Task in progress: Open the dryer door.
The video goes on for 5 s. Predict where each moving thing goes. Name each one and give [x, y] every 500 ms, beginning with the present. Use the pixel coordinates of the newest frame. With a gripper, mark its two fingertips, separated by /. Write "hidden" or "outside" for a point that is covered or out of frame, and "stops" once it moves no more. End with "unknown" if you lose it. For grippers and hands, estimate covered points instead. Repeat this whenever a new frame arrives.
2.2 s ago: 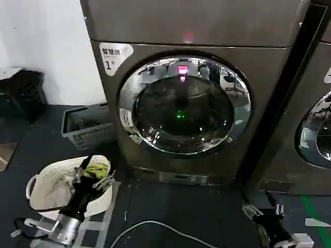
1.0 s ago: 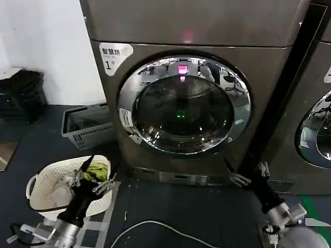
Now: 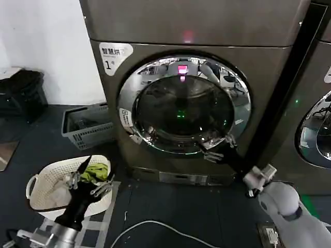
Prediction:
round chrome and glass dryer door: [184, 105] [184, 105] [184, 105] [184, 105] [184, 105] [184, 105] [184, 105] [183, 107] [183, 111] [184, 120] [183, 129]
left gripper: [92, 155]/[116, 165] [91, 156]/[116, 166] [91, 156]/[115, 166] [90, 156]/[115, 165] [89, 156]/[114, 164] [87, 156]/[113, 163] [85, 156]/[111, 162] [84, 156]/[110, 162] [79, 156]/[107, 160] [72, 150]/[99, 155] [78, 141]/[104, 150]
right gripper: [197, 143]/[216, 129] [178, 136]/[197, 120] [159, 132]/[177, 113] [145, 129]/[162, 110] [134, 128]/[150, 109] [125, 128]/[142, 107] [120, 125]/[136, 105] [116, 132]/[132, 109] [122, 152]/[131, 123] [132, 175]/[134, 142] [149, 191]/[147, 155]

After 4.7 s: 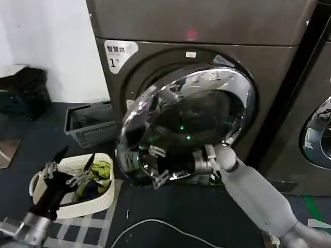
round chrome and glass dryer door: [185, 125] [182, 131] [184, 133] [186, 135] [194, 148] [227, 168] [259, 174] [290, 170] [305, 161] [308, 155] [309, 153]
left gripper: [68, 146]/[95, 153] [85, 138]/[110, 148] [103, 131]/[123, 143] [124, 130]/[142, 144] [146, 129]/[164, 151] [165, 132]/[182, 153] [203, 140]/[218, 162] [239, 148]/[255, 176] [274, 154]/[289, 184] [280, 156]/[294, 186] [264, 157]/[273, 187]
right gripper: [136, 183]/[136, 150] [158, 197]/[155, 158] [182, 223]/[180, 176] [231, 217]/[243, 180] outside outside outside outside outside outside outside

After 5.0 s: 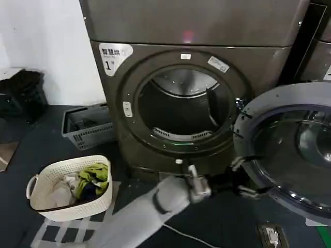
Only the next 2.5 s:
left gripper: [264, 157]/[273, 187] [194, 160]/[199, 182] [140, 165]/[133, 177] [108, 163]/[102, 169] [96, 167]/[92, 172] [90, 172]/[86, 178]

